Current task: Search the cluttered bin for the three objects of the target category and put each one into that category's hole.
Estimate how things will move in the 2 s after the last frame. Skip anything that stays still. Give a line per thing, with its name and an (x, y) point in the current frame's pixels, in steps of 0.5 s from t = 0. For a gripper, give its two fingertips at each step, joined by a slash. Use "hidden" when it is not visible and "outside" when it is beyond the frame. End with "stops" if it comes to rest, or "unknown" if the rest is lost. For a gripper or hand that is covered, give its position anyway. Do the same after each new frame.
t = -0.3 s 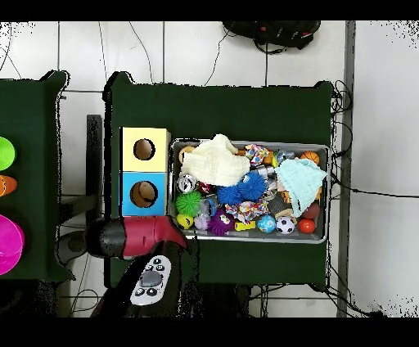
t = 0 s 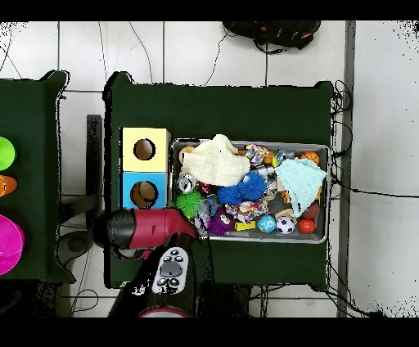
gripper: (155, 239)/(155, 239) (149, 247)/(149, 247) (149, 250)/(149, 250) (157, 241)/(157, 241) (171, 223)/(171, 223)

